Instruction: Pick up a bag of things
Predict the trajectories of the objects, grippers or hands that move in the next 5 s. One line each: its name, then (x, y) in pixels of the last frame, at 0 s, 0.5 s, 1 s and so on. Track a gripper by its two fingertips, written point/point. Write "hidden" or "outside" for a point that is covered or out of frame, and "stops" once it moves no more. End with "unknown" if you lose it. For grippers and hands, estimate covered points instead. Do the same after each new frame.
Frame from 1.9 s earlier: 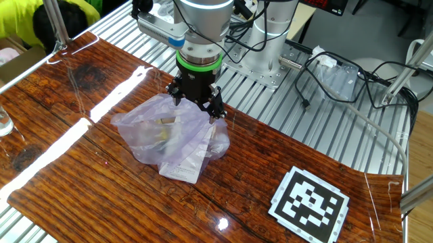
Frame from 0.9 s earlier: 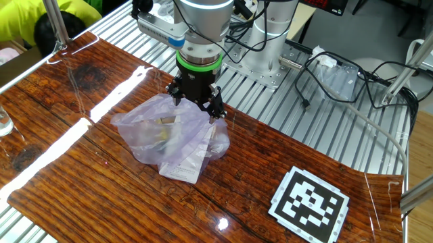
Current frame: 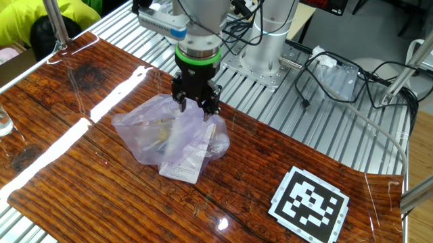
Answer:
gripper: (209, 118)/(184, 109) (199, 117)/(194, 115) (196, 116)/(196, 116) (196, 116)/(196, 116) (196, 116)/(196, 116) (196, 116)/(196, 116) (196, 116)/(196, 116) (196, 116)/(196, 116) (200, 117)/(194, 115) (197, 115)/(197, 115) (198, 115)/(198, 115)

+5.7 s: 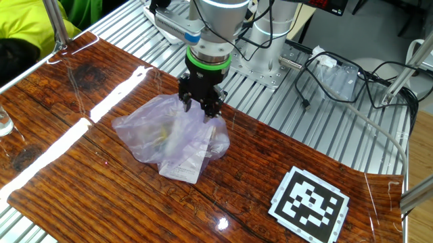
gripper: (203, 118)/(194, 113) (212, 124)/(183, 108) (207, 124)/(174, 107) (200, 122)/(168, 106) (196, 121)/(164, 105) (194, 122)/(162, 106) (191, 126)/(160, 111) (192, 127)/(161, 113) (193, 125)/(164, 114) (190, 125)/(168, 117) (182, 125)/(175, 122)

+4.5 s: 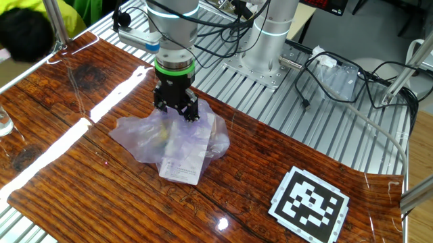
gripper: (190, 125)/(168, 117) (182, 125)/(175, 122) (179, 123)/(179, 123) (179, 123)/(179, 123) (180, 120)/(180, 120) (182, 116)/(182, 116) (185, 113)/(185, 113) (187, 110)/(187, 110) (188, 107)/(188, 107) (187, 104)/(187, 104) (188, 101)/(188, 101)

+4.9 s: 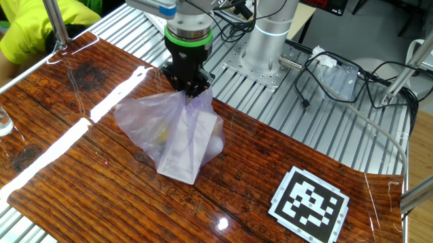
purple plastic bag of items: (173, 132) (173, 128) (172, 125) (169, 120) (167, 116) (166, 113) (165, 112) (170, 110) stops
gripper: (188, 101)/(188, 101) (189, 97)/(189, 97) (188, 93)/(188, 93) (187, 87)/(187, 87) (187, 82)/(187, 82) (186, 76)/(186, 76) (186, 71)/(186, 71) (183, 65)/(183, 65) (185, 61)/(185, 61) (188, 60)/(188, 60) (189, 60)/(189, 60)

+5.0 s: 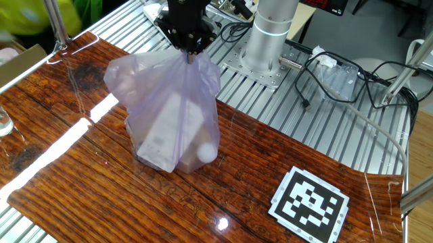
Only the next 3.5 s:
purple plastic bag of items: (169, 108) (170, 107) (170, 107) (170, 106) (171, 109) (174, 122) stops
gripper: (189, 60)/(189, 60) (189, 60)/(189, 60) (189, 60)/(189, 60) (189, 60)/(189, 60) (190, 60)/(190, 60) (194, 60)/(187, 57) (205, 63)/(174, 51) (211, 63)/(168, 45)

